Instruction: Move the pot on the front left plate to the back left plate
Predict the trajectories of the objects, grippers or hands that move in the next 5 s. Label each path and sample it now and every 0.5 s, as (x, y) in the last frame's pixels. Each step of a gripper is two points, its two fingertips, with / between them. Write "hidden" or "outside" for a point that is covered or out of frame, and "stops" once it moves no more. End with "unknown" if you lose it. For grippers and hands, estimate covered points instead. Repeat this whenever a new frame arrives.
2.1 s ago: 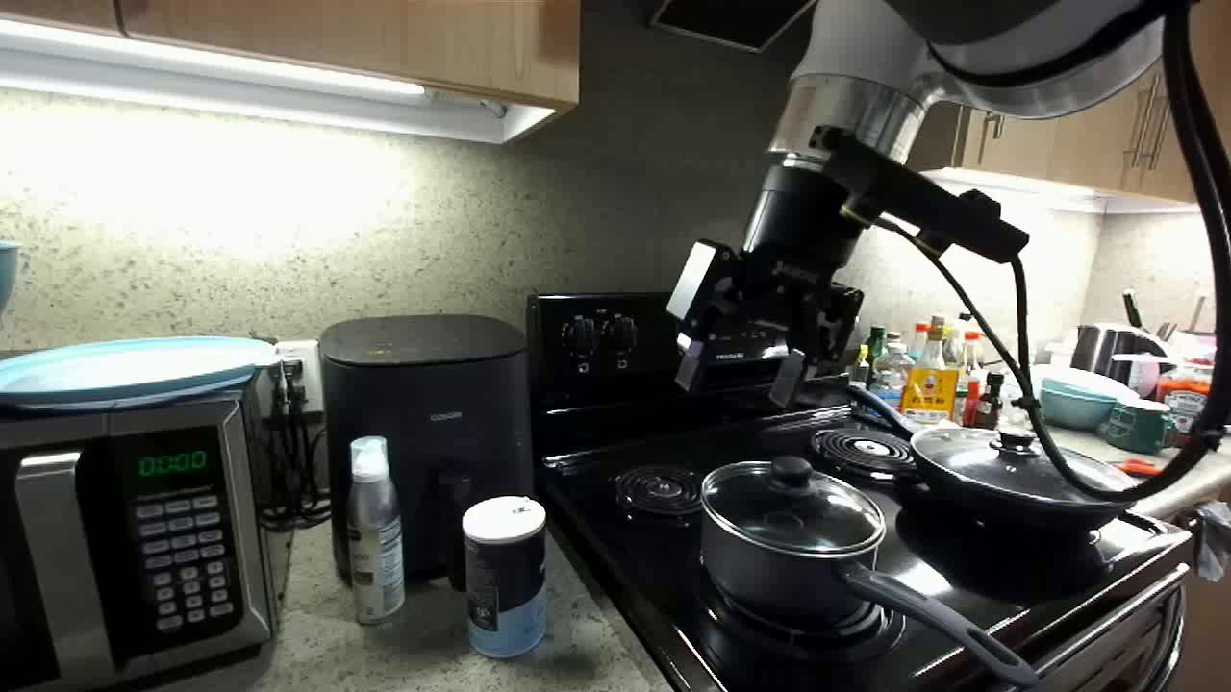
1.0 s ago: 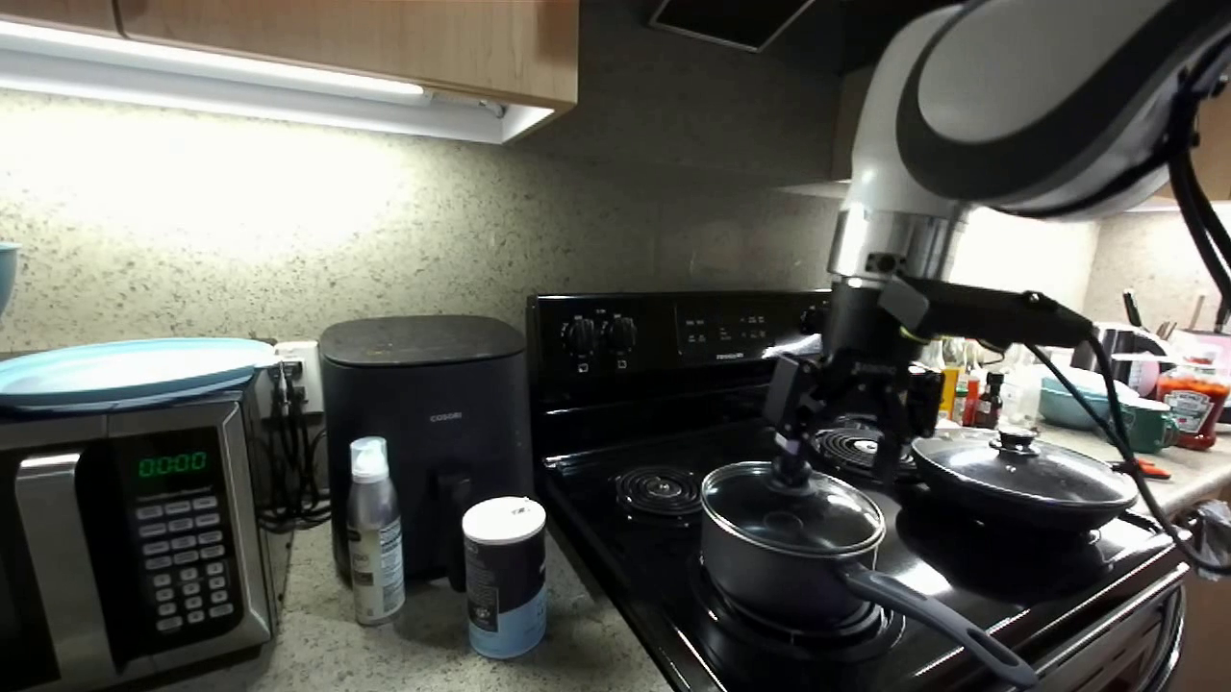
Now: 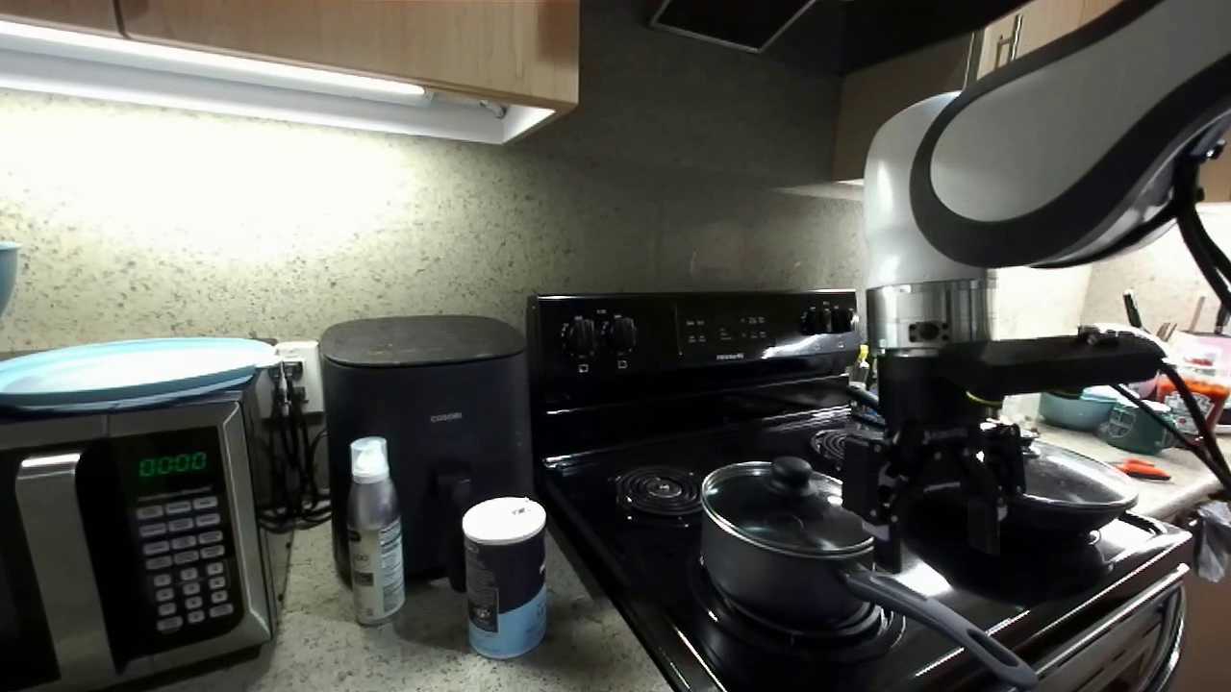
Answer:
gray saucepan with glass lid: (810, 550) (810, 550) (810, 550) (811, 550) (812, 550) (813, 549) (798, 532) (768, 510) (756, 502) (716, 475) (688, 465)
gripper: (980, 547)/(890, 564) (1014, 573)/(921, 595) (1010, 602)/(918, 627) (1004, 609)/(912, 634) (983, 623)/(926, 639) (971, 630)/(940, 639) (929, 596)/(897, 602) (863, 524)/(831, 527) (863, 527)/(831, 531) (799, 494)/(771, 496) (752, 486)/(725, 489)

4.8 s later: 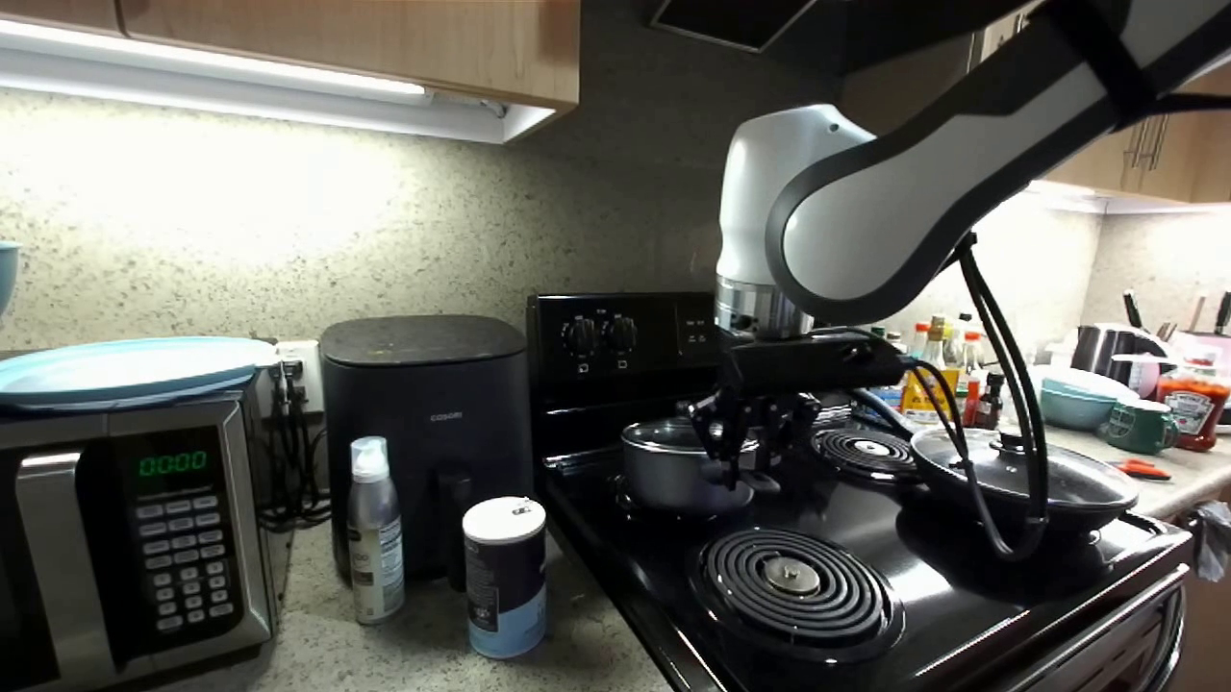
gray saucepan with glass lid: (690, 465) (685, 466) (692, 479) (680, 471) (667, 464) (663, 461) (674, 460) (678, 461) (651, 467) stops
gripper: (759, 482)/(732, 485) (753, 489)/(727, 493) (771, 545)/(745, 550) (770, 544)/(743, 549) (737, 509)/(712, 512) (717, 494)/(691, 497) (737, 503)/(713, 506) (741, 504)/(717, 507) (712, 516)/(686, 520) stops

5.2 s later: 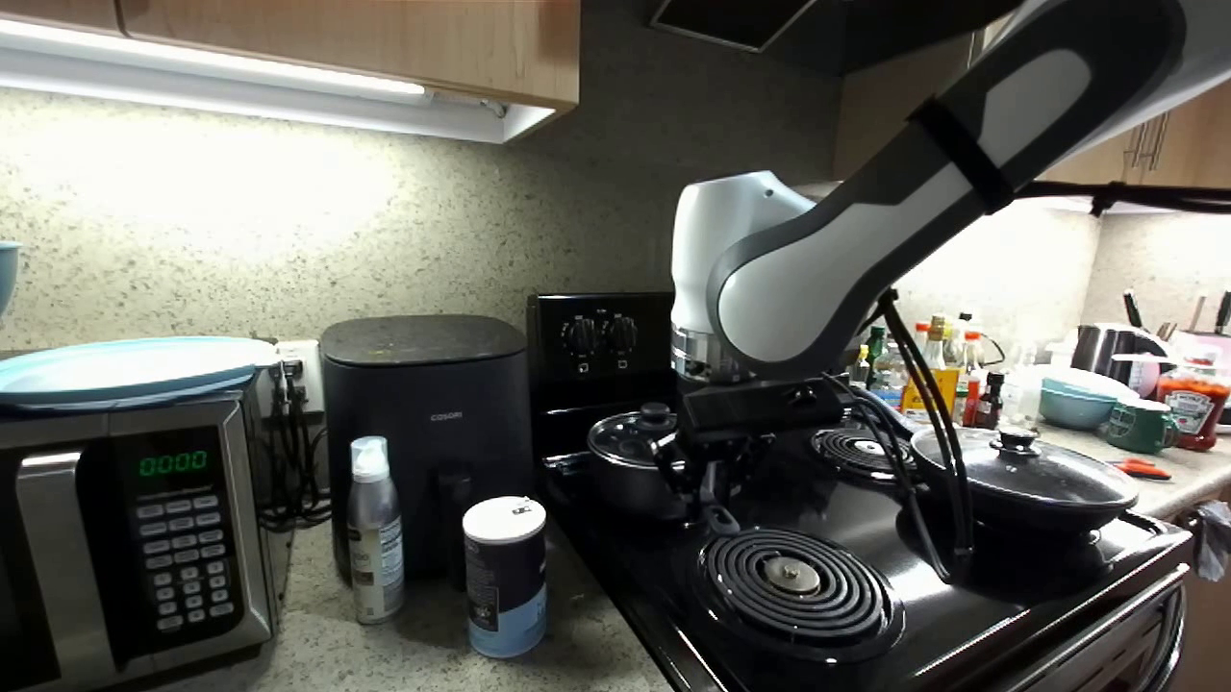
gripper: (721, 511)/(696, 515) (728, 508)/(704, 511) (729, 508)/(704, 511) (729, 508)/(704, 511) (728, 508)/(703, 512) (739, 504)/(693, 511) (750, 493)/(678, 503) (732, 470)/(659, 477) (740, 464)/(669, 468) (746, 476)/(675, 480) (737, 507)/(665, 516)

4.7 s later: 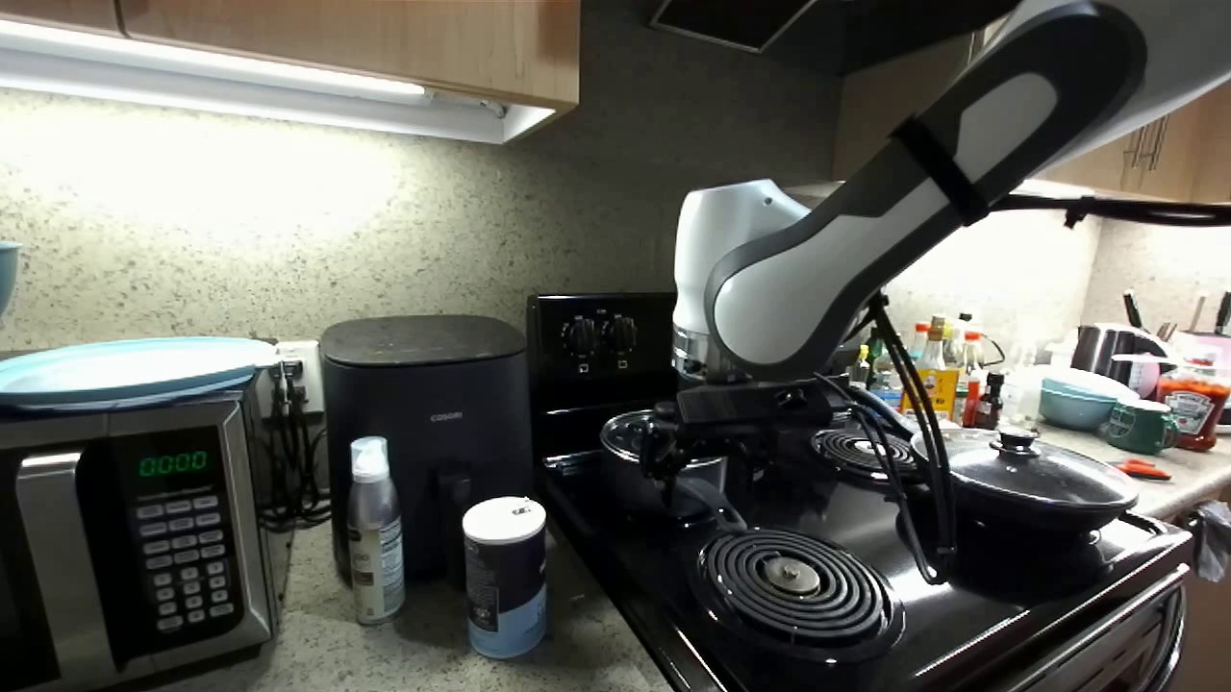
gripper: (743, 495)/(671, 501) (738, 507)/(667, 516) (758, 501)/(688, 508) (788, 502)/(716, 510) (804, 499)/(732, 505) (804, 500)/(732, 505) (819, 487)/(748, 488) (821, 485)/(751, 485) (805, 493)/(734, 498) (794, 503)/(725, 514) (794, 503)/(725, 513)

